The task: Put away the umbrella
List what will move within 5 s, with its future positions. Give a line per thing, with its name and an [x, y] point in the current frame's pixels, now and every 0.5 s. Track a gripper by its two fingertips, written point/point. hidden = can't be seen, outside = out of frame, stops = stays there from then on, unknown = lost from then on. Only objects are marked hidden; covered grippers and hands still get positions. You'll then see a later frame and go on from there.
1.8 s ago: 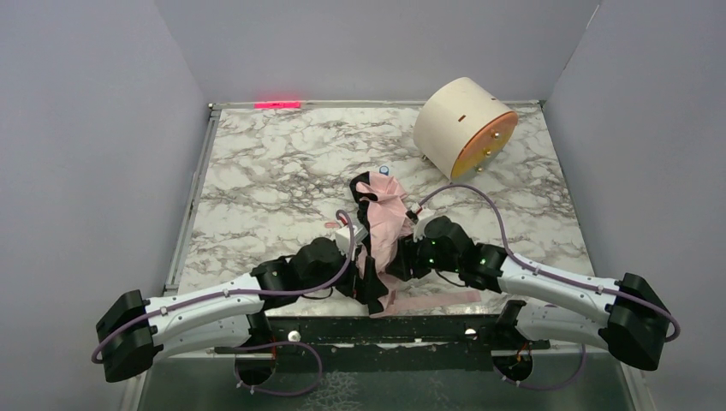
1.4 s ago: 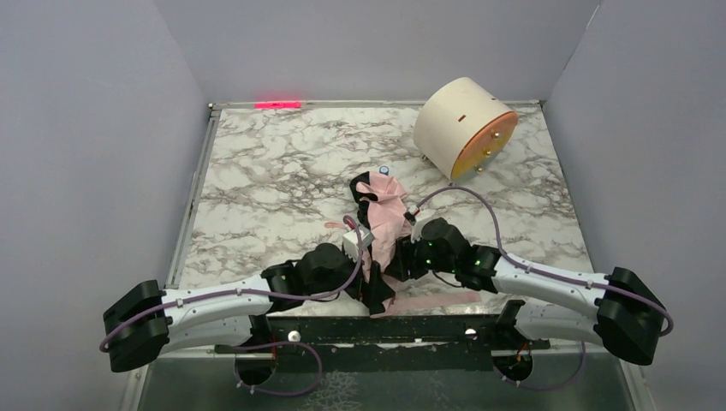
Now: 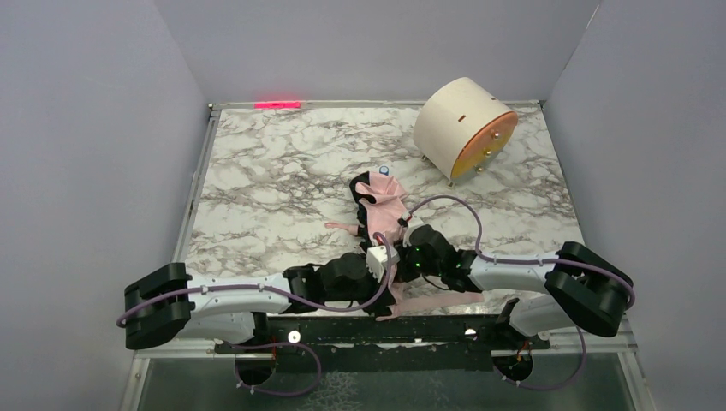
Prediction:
robot's left gripper: [396, 302]/[396, 302] [400, 311]/[400, 311] [383, 307]/[387, 316] [380, 209]/[389, 215] [387, 227]/[390, 229] [381, 267]/[383, 269] [374, 273]/[377, 276] [372, 265]/[381, 273] [353, 201]/[376, 212] [340, 179]/[366, 187] [329, 181]/[355, 196]
robot's right gripper: [384, 271]/[386, 270] [384, 272]/[386, 272] [385, 273]/[387, 272] [397, 261]/[403, 257] [415, 224]/[425, 221] [407, 221]/[419, 218] [396, 214]/[407, 210] [385, 222]/[397, 214] [386, 240]/[393, 233] [387, 262]/[393, 258] [377, 214]/[392, 187]

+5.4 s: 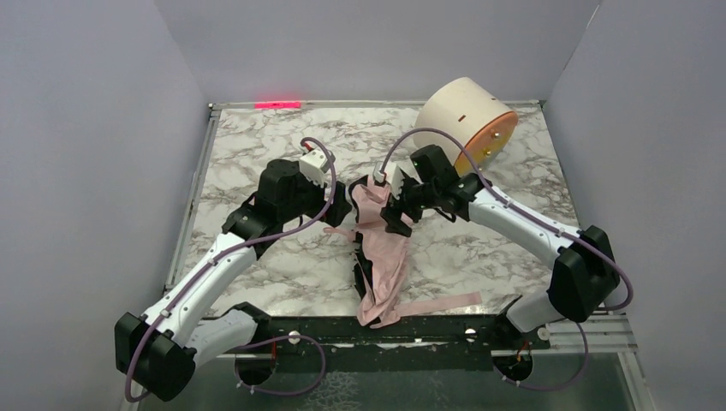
robot's left gripper: [324, 191]/[351, 206] [323, 192]/[350, 206] [326, 197]/[352, 214] [328, 198]/[349, 222] [339, 198]/[362, 207] [364, 219]/[373, 220] [371, 221]/[371, 221] [378, 222]/[378, 222] [398, 253]/[398, 253] [385, 285]/[385, 285] [384, 292]/[386, 295]
robot's right gripper: [386, 230]/[394, 202] [388, 245]/[388, 219] [391, 250]/[390, 232] [387, 239]/[387, 231] [387, 234]/[387, 229] [387, 234]/[387, 229] [390, 241]/[393, 221] [388, 200]/[400, 184] [382, 166]/[396, 160] [375, 187]/[384, 181] [376, 211]/[382, 207]

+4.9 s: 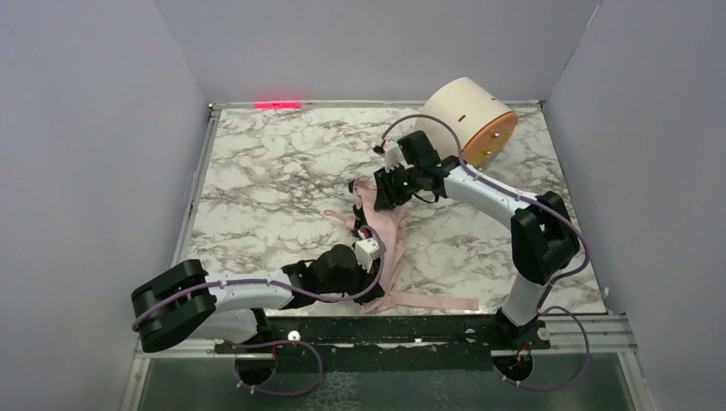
robot's left gripper: [384, 292]/[385, 293] [383, 298]/[389, 305] [368, 273]/[377, 284] [372, 231]/[381, 237] [394, 224]/[395, 225] [379, 264]/[379, 264] [369, 274]/[369, 274] stops
robot's right gripper: [375, 208]/[382, 204] [380, 218]/[387, 215] [380, 218]/[387, 215] [380, 219]/[387, 216] [380, 218]/[387, 215] [380, 217]/[387, 214] [372, 195]/[389, 184] [369, 189]/[386, 180] [371, 198]/[383, 191] [381, 208]/[382, 207] [384, 212]/[384, 212]

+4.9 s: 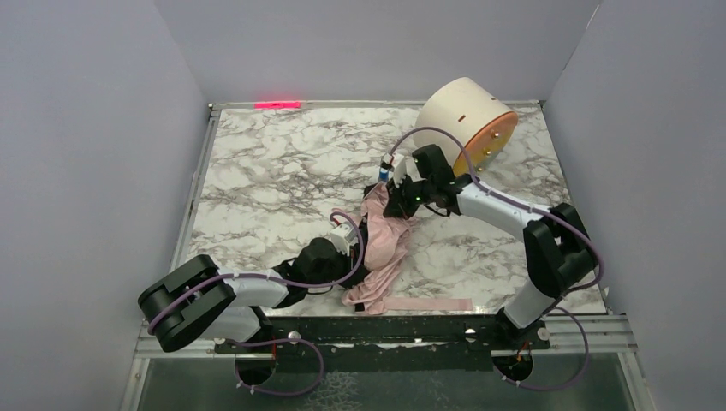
pink and black folding umbrella: [379, 249] [377, 251] [377, 254] stops
robot's left gripper: [372, 273]/[372, 273] [372, 273]/[372, 273] [373, 272]/[374, 273] [349, 231]/[361, 236] [341, 210]/[359, 213] [364, 207]/[376, 212] [377, 213]/[378, 213] [380, 208]/[380, 208] [388, 193]/[388, 193] [385, 190]/[385, 190] [373, 222]/[373, 222]
robot's right gripper: [384, 214]/[384, 214] [375, 222]/[376, 222] [375, 241]/[376, 239] [379, 241]/[380, 239] [379, 240]/[380, 239] [379, 240]/[380, 238] [379, 240]/[380, 238] [378, 231]/[383, 222] [382, 233]/[385, 229] [383, 237]/[388, 230] [393, 218]/[404, 207]

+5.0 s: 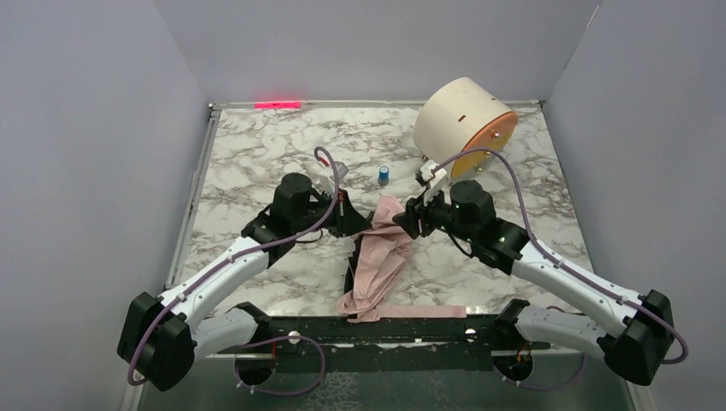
pink and black folding umbrella: [378, 259] [377, 268] [373, 272] [368, 275] [362, 269] [364, 254] [364, 253] [364, 252] [366, 251] stops
robot's left gripper: [373, 224]/[373, 224] [379, 273]/[379, 273] [370, 288]/[370, 288] [367, 289]/[368, 290] [368, 287]/[368, 287] [352, 240]/[357, 241] [351, 220]/[356, 220] [376, 220]/[376, 220] [370, 239]/[370, 239] [366, 249]/[366, 249] [367, 250]/[367, 250]
robot's right gripper: [394, 217]/[406, 206] [399, 217]/[413, 210] [386, 241]/[394, 235] [375, 272]/[379, 269] [370, 262]/[374, 258] [369, 244]/[373, 238] [371, 247]/[376, 240] [372, 249]/[376, 242] [371, 242]/[379, 231] [386, 201]/[404, 187] [380, 200]/[398, 195]

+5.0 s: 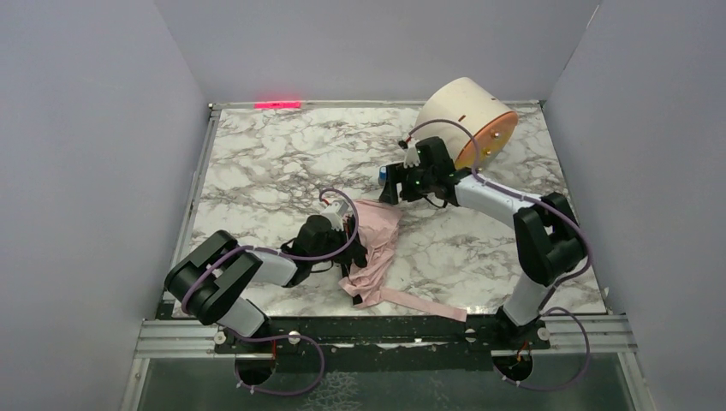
robot's left gripper: [367, 250]/[367, 250] [369, 251]/[369, 251] [369, 251]/[369, 251] [369, 252]/[369, 252] [369, 252]/[369, 252] [370, 251]/[370, 251] [371, 252]/[371, 252] [357, 242]/[357, 242] [332, 229]/[338, 229] [359, 230]/[372, 233] [377, 234]/[385, 237]
robot's right gripper: [380, 200]/[398, 196] [373, 203]/[378, 203] [378, 193]/[382, 190] [378, 182]/[392, 175] [378, 215]/[392, 205] [377, 235]/[387, 224] [380, 239]/[384, 233] [377, 238]/[381, 229] [380, 239]/[381, 229] [382, 233]/[382, 224] [382, 233]/[383, 224]

